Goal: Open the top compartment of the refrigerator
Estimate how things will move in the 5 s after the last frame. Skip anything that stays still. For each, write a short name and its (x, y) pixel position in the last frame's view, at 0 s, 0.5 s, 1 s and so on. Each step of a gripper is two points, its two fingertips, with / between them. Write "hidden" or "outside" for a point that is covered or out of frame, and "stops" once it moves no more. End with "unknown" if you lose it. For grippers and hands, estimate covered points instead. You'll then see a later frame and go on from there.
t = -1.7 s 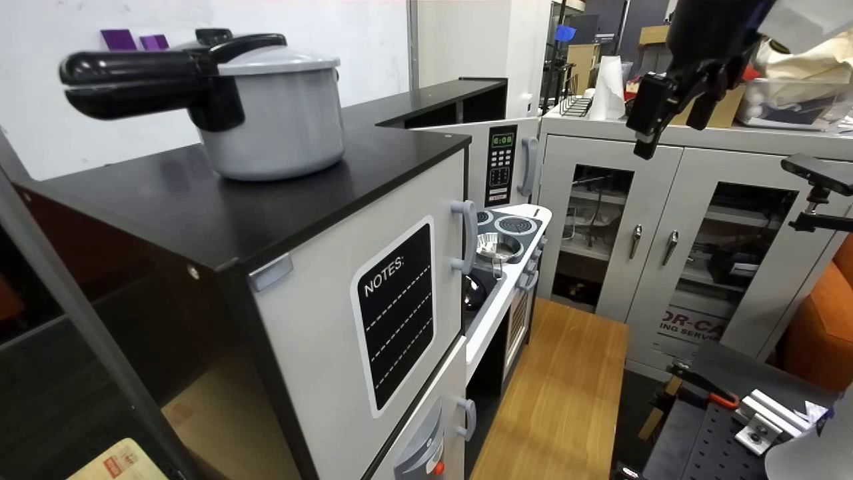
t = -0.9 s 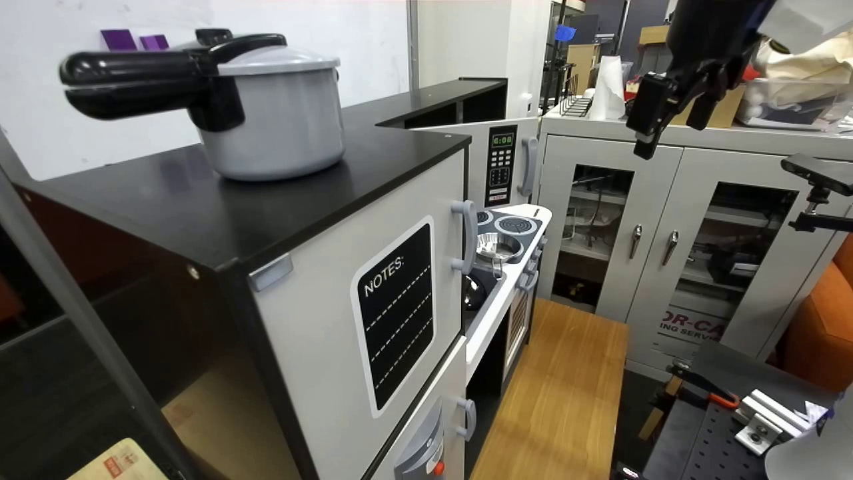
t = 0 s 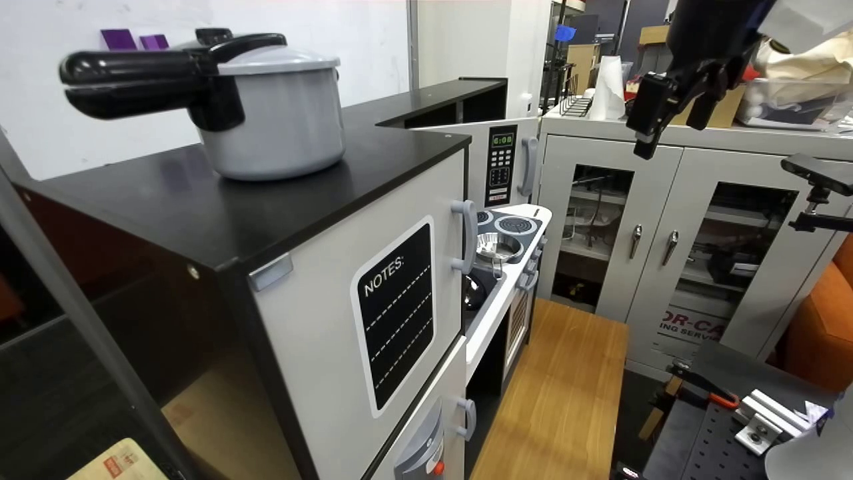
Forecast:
gripper: (691, 124)/(644, 153) (691, 124)/(644, 153) (680, 125)/(640, 153) (661, 134)/(644, 156) (649, 142)/(649, 165) (642, 136)/(640, 160) (614, 158)/(619, 195) (593, 172)/(599, 216) (593, 171)/(599, 215) (594, 177)/(592, 222) (595, 194)/(581, 242)

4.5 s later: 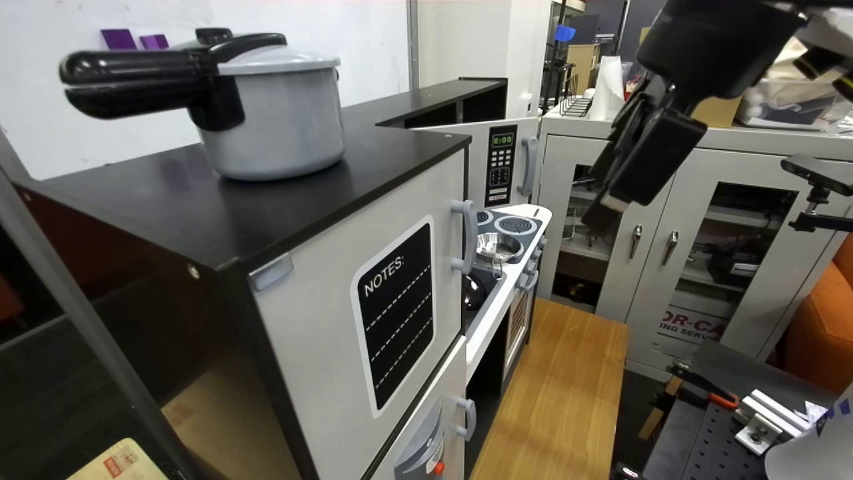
gripper: (594, 178)/(591, 223) (594, 195)/(580, 242) (591, 196)/(576, 243) (550, 194)/(525, 233) (552, 210)/(524, 247) (554, 213)/(526, 252) (559, 225)/(535, 269) (557, 223)/(533, 267) (557, 223)/(533, 267) (545, 208)/(518, 248) (523, 216)/(494, 254)

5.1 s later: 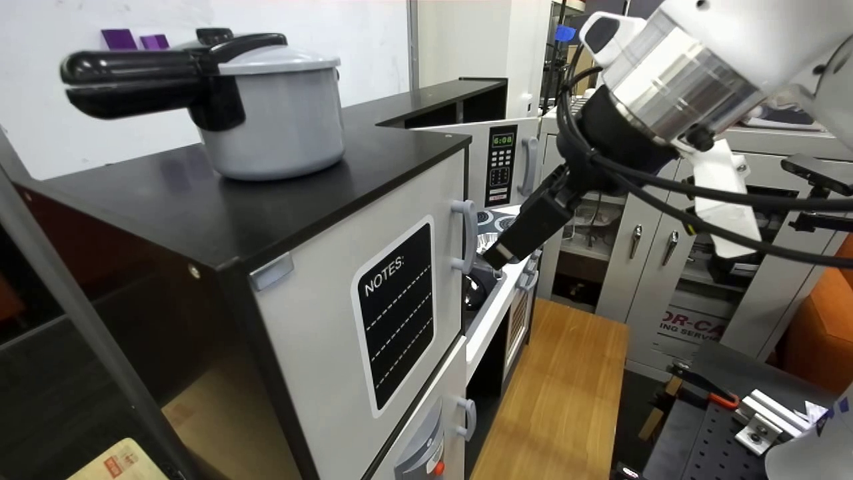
gray refrigerator door with notes board: (373, 311) (373, 311) (373, 311) (373, 311) (373, 311) (373, 311) (373, 311) (377, 312) (384, 315) (390, 317) (398, 321)
gripper: (521, 221)/(492, 260) (511, 246)/(483, 287) (497, 228)/(468, 265) (493, 219)/(466, 256) (482, 215)/(454, 251) (473, 218)/(445, 252) (465, 233)/(451, 251) (461, 240)/(456, 247) (474, 245)/(468, 252) (501, 256)/(495, 264) (516, 263)/(511, 272)

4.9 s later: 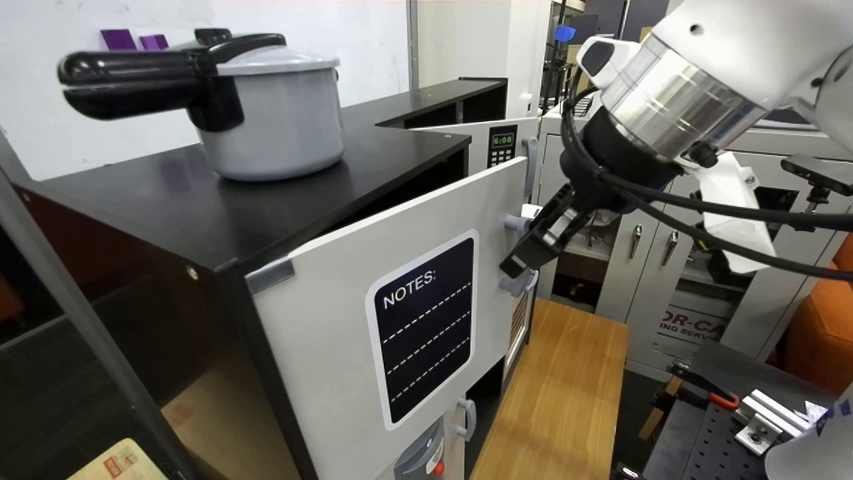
gray refrigerator door with notes board: (396, 320) (411, 327) (418, 330) stops
gripper: (512, 261)/(507, 270) (548, 281)/(542, 291) (556, 286)/(549, 297) (603, 219)/(592, 257) (660, 190)/(651, 241) (715, 172)/(692, 214) (765, 187)/(726, 223) stops

